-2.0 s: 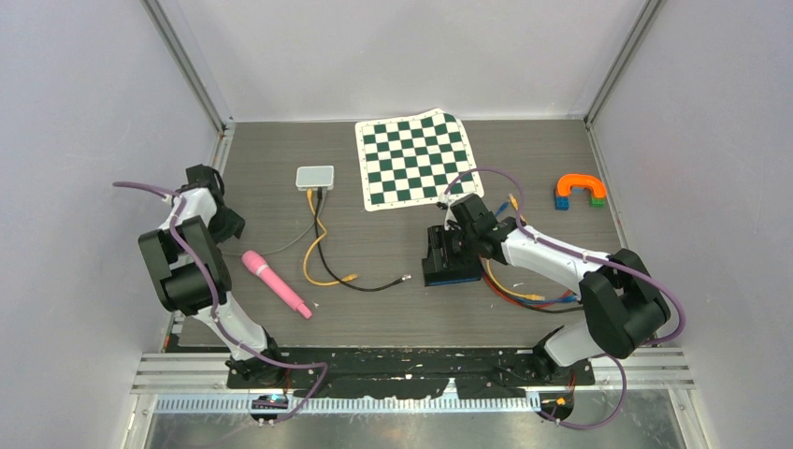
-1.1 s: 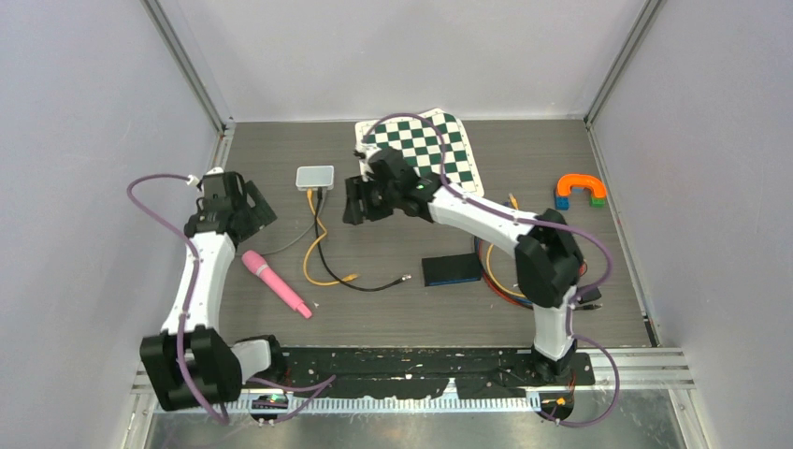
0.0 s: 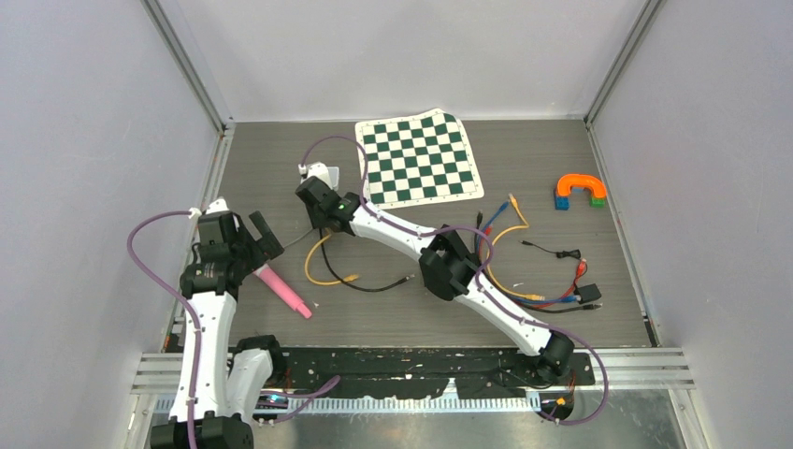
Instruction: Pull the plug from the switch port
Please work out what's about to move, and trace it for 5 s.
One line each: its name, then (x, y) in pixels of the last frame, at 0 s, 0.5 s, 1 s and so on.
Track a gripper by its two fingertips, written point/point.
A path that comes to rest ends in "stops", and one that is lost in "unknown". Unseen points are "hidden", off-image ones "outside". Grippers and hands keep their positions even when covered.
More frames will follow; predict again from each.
small white network switch: (320, 179) (321, 186) (328, 209) (329, 210) (328, 205) stops
yellow ethernet cable: (316, 248) (334, 256) (361, 277) (359, 280) (342, 278) stops
black ethernet cable: (342, 272) (360, 281) (395, 290) (391, 292) (375, 296) stops
robot's left gripper: (244, 265)/(278, 245) (250, 269)/(283, 250) (257, 274)/(289, 255) (258, 242)/(287, 222) (216, 250)/(239, 223) (194, 257)/(216, 232) (190, 253)/(210, 229) (205, 258)/(221, 241) (226, 245)/(247, 224) (236, 249)/(258, 227) (238, 253)/(261, 232)
robot's right gripper: (317, 218)/(327, 214) (336, 225)/(337, 225) (359, 244)/(360, 243) (349, 245)/(364, 236) (354, 252)/(372, 242) (354, 264)/(371, 254) (353, 269)/(370, 261) (353, 269)/(369, 260) (316, 229)/(334, 220) (328, 225)/(349, 219) (327, 238)/(339, 234)

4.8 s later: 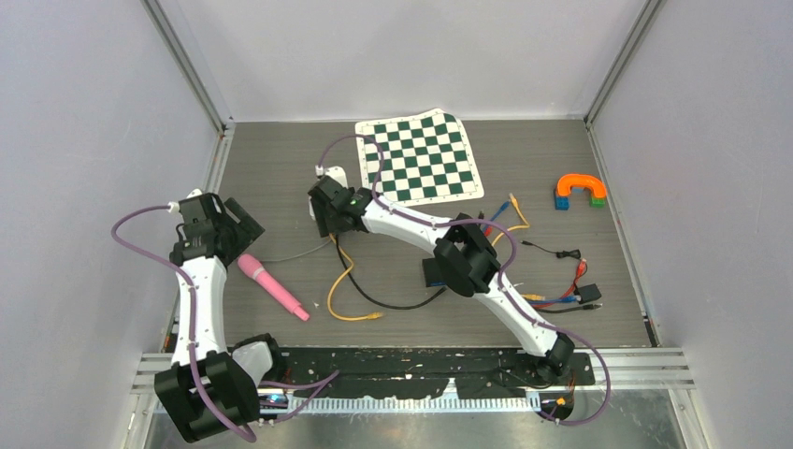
small white network switch: (328, 205) (327, 199) (327, 177) (340, 187) (356, 209) (361, 216) (361, 216) (361, 216) (365, 225) stops
gray ethernet cable: (281, 258) (283, 256) (290, 239) (304, 254) (321, 279) (327, 285) (327, 285) (329, 289) (338, 314) (341, 320) (341, 320)
yellow ethernet cable: (342, 278) (341, 274) (346, 255) (361, 263) (373, 285) (374, 293) (374, 293) (374, 293) (380, 303) stops
black ethernet cable: (375, 296) (373, 293) (371, 277) (387, 283) (407, 300) (413, 306) (413, 306) (413, 306) (418, 316) stops
pink toy microphone: (273, 287) (272, 287) (272, 288) (271, 290) (269, 292) (267, 293) (266, 293) (266, 294) (253, 315) hidden (224, 344)
robot's left gripper: (237, 252)/(260, 230) (238, 253)/(261, 231) (244, 260)/(267, 239) (254, 265)/(277, 244) (267, 264)/(291, 246) (277, 280)/(303, 261) (306, 267)/(333, 258) (336, 279)/(359, 275) (369, 290)/(386, 287) (332, 269)/(362, 267) (325, 243)/(356, 238)
robot's right gripper: (325, 231)/(347, 224) (331, 236)/(334, 235) (331, 227)/(332, 227) (336, 192)/(337, 192) (367, 239)/(368, 239) (365, 244)/(381, 240) (377, 250)/(396, 246) (378, 257)/(395, 254) (385, 281)/(388, 280) (391, 275)/(402, 271) (392, 248)/(406, 246)

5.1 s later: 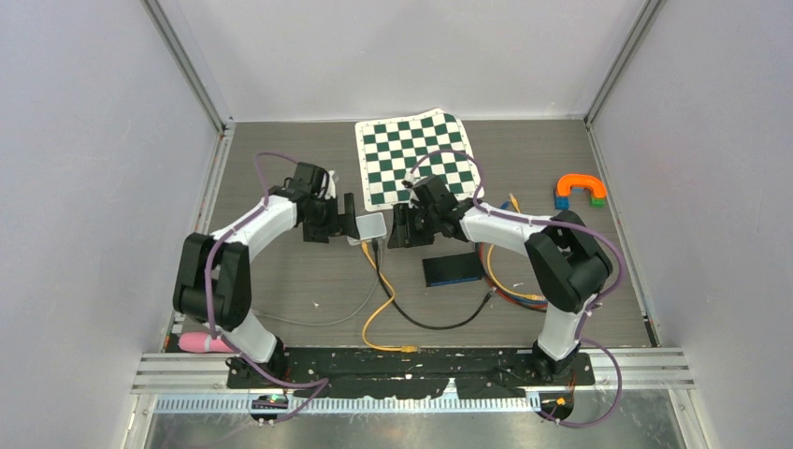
small white network switch: (367, 227) (363, 229) (352, 253) (347, 260) stops
gray ethernet cable: (341, 320) (341, 321) (346, 341) (347, 347) stops
yellow ethernet cable: (382, 306) (382, 306) (383, 319) (383, 322) stops
black ethernet cable: (420, 319) (420, 319) (423, 332) (424, 336) stops
robot's left gripper: (329, 240)/(359, 236) (338, 232)/(362, 227) (333, 258)/(353, 253) (314, 271)/(345, 267) (303, 242)/(338, 247) (321, 235)/(346, 259) (327, 253)/(344, 279) (326, 258)/(342, 280) stops
robot's right gripper: (390, 245)/(405, 244) (369, 221)/(382, 222) (357, 243)/(367, 240) (355, 258)/(367, 253) (380, 249)/(398, 243) (383, 264)/(400, 264) (379, 263)/(395, 264) (375, 265)/(390, 267) (363, 270)/(372, 272) (362, 272)/(365, 272) (363, 274)/(366, 274)

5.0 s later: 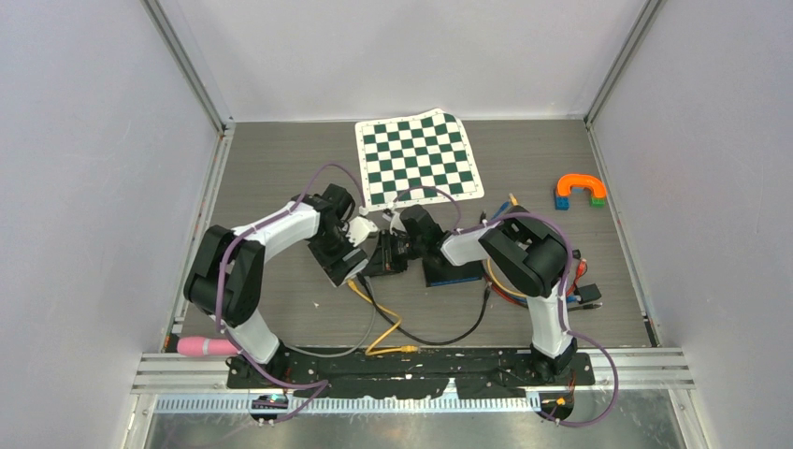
gray ethernet cable: (351, 349) (352, 349) (351, 359) (393, 292) (419, 263) (407, 269) (420, 258) (414, 261) (408, 260) (404, 251) (404, 251)
yellow ethernet cable: (387, 325) (388, 330) (383, 330) (383, 327) (383, 329) (384, 334) (384, 337) stops
robot's right gripper: (364, 275)/(366, 275) (367, 273)/(369, 273) (375, 284)/(377, 284) (421, 206)/(423, 206) (442, 184)/(444, 182) (427, 186)/(429, 186) (472, 189)/(474, 190) (454, 196)/(469, 198) (395, 247)/(402, 246) (378, 257)/(384, 258) (373, 251)/(382, 252)

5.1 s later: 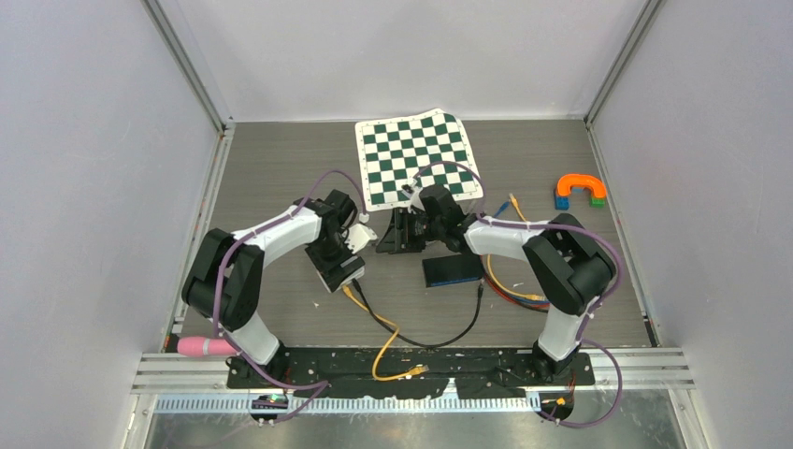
robot's left gripper: (321, 269)/(334, 289) (321, 270)/(335, 289) (322, 270)/(336, 289) (322, 271)/(336, 290) (322, 271)/(339, 290) (316, 261)/(340, 285) (294, 254)/(330, 251) (319, 283)/(342, 270) (325, 280)/(341, 270) stops
robot's right gripper: (377, 250)/(388, 251) (386, 265)/(397, 267) (380, 273)/(390, 275) (362, 282)/(372, 285) (359, 278)/(368, 283) (363, 278)/(372, 282) (370, 277)/(381, 279) (364, 275)/(374, 277) (357, 282)/(366, 284) stops

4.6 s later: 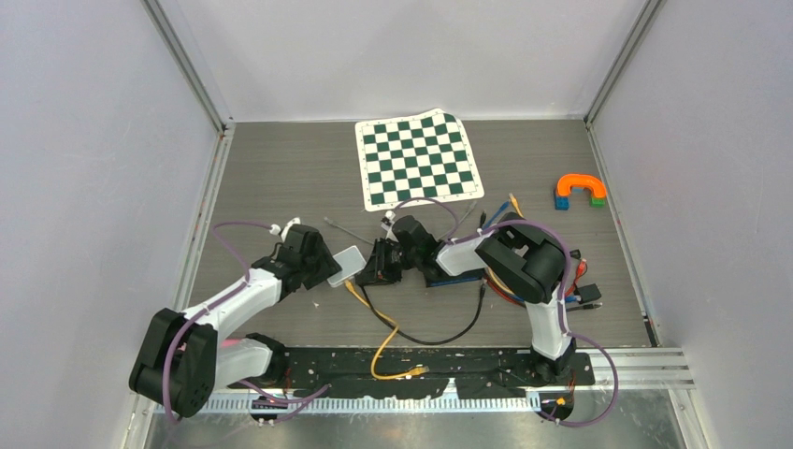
robot's left gripper: (325, 276)/(339, 268) (324, 275)/(337, 267) (321, 278)/(342, 265) (308, 265)/(342, 262) (311, 265)/(344, 274) (319, 266)/(351, 275) (319, 271)/(353, 275) stops

